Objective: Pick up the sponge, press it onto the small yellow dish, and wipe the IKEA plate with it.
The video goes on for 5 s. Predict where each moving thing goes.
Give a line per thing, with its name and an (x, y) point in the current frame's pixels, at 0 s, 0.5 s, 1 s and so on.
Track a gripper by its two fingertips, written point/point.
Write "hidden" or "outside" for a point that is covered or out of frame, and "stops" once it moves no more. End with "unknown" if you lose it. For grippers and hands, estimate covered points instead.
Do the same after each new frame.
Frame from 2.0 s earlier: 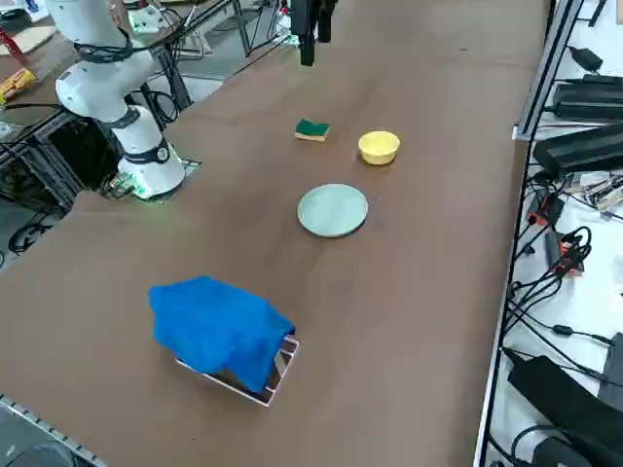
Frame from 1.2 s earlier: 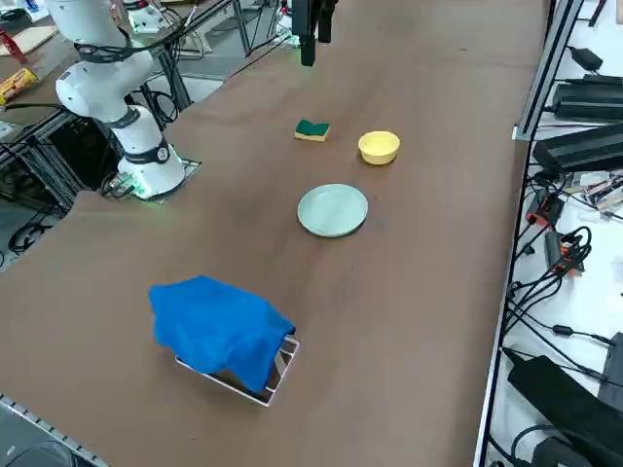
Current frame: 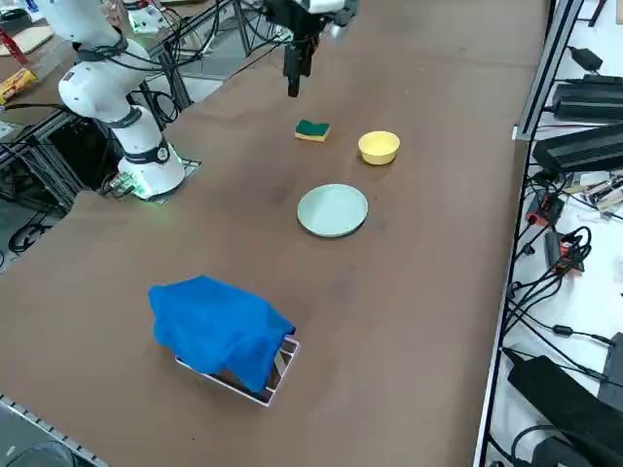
green and yellow sponge: (312, 130) (312, 130) (312, 130) (312, 130) (312, 130) (312, 130) (312, 130) (312, 130) (314, 130) (319, 124) (329, 113)
gripper: (294, 95)/(306, 75) (296, 109)/(307, 91) (313, 114)/(323, 96) (312, 124)/(321, 107) (306, 134)/(315, 118) (307, 134)/(316, 117) (307, 139)/(315, 122) (307, 140)/(315, 123) (310, 138)/(314, 130) (315, 132)/(316, 129) (322, 119)/(324, 115)

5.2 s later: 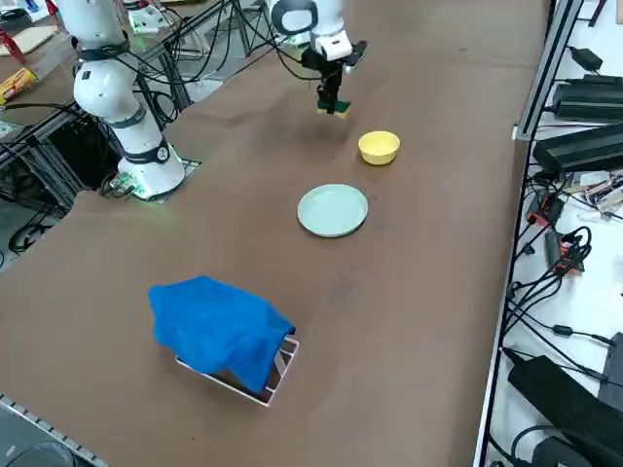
green and yellow sponge: (334, 108) (352, 106) (363, 111) (368, 123) (372, 134) (374, 139) (375, 142) (375, 144) stops
gripper: (331, 112)/(333, 109) (349, 108)/(351, 105) (365, 115)/(366, 111) (370, 131)/(372, 128) (369, 140)/(371, 136) (371, 143)/(372, 139) (372, 147)/(374, 143) (372, 150)/(373, 146) (373, 151)/(374, 147) stops

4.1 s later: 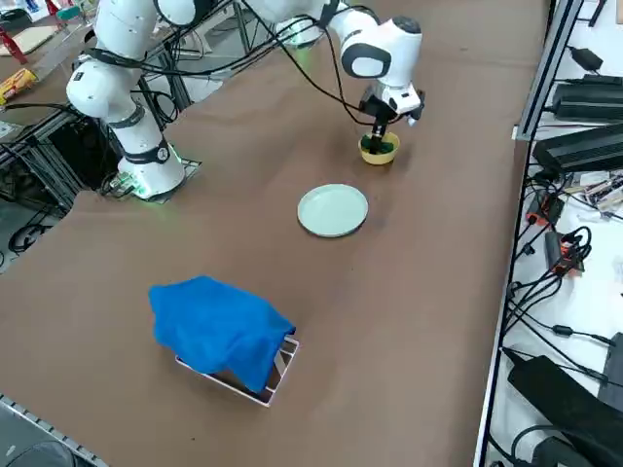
green and yellow sponge: (377, 147) (377, 147) (377, 148) (378, 148) (378, 148) (378, 144) (377, 130) (376, 120) stops
gripper: (373, 152)/(374, 148) (373, 156)/(374, 152) (373, 156)/(374, 152) (373, 156)/(374, 152) (373, 156)/(374, 152) (374, 155)/(375, 151) (377, 139)/(378, 135) (373, 123)/(374, 119) (372, 123)/(373, 119) (371, 124)/(372, 120) (369, 125)/(369, 123)

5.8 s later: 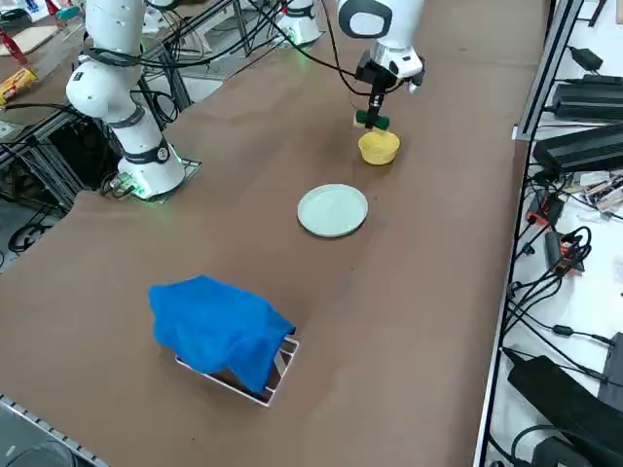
green and yellow sponge: (372, 122) (373, 122) (361, 139) (344, 161) (328, 182) (324, 191) (323, 195) (324, 199) (324, 207) (324, 214) (330, 218)
gripper: (369, 125)/(369, 123) (369, 124)/(370, 122) (361, 140)/(362, 138) (340, 164)/(341, 162) (325, 187)/(326, 185) (319, 193)/(320, 191) (321, 197)/(322, 195) (321, 203)/(322, 201) (318, 212)/(319, 210) (322, 217)/(322, 214) (325, 225)/(326, 223)

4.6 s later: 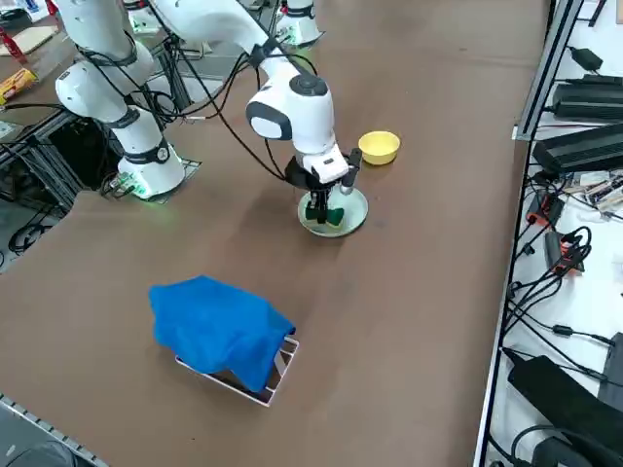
green and yellow sponge: (324, 216) (332, 218) (339, 220) (345, 215) (347, 208) (347, 201) (344, 194) (333, 191) (325, 197) (320, 205) (315, 214)
gripper: (322, 219)/(323, 217) (327, 226)/(328, 223) (337, 225)/(337, 223) (343, 219)/(344, 216) (347, 210)/(348, 207) (348, 201)/(349, 199) (340, 195)/(341, 193) (331, 192)/(332, 190) (323, 198)/(324, 196) (317, 204)/(318, 202) (308, 220)/(309, 217)

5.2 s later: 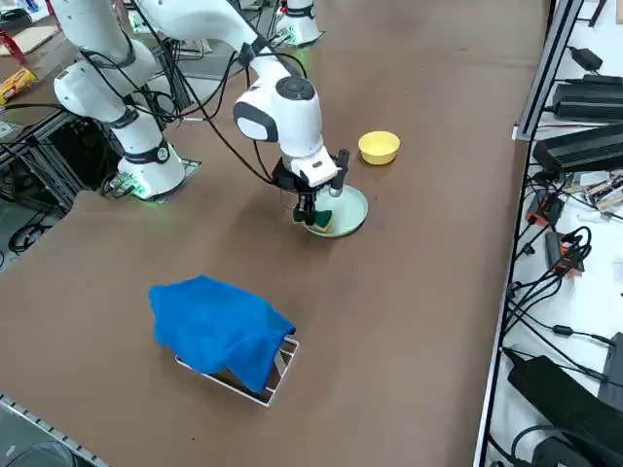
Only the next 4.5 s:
green and yellow sponge: (312, 219) (324, 222) (335, 220) (345, 213) (348, 204) (347, 197) (336, 193) (330, 198) (324, 206) (319, 214)
gripper: (310, 221)/(311, 218) (321, 226)/(322, 223) (334, 224)/(334, 222) (344, 217)/(344, 215) (347, 206)/(348, 204) (347, 200)/(347, 197) (335, 195)/(336, 193) (322, 199)/(323, 197) (312, 215)/(313, 213) (314, 220)/(314, 217)

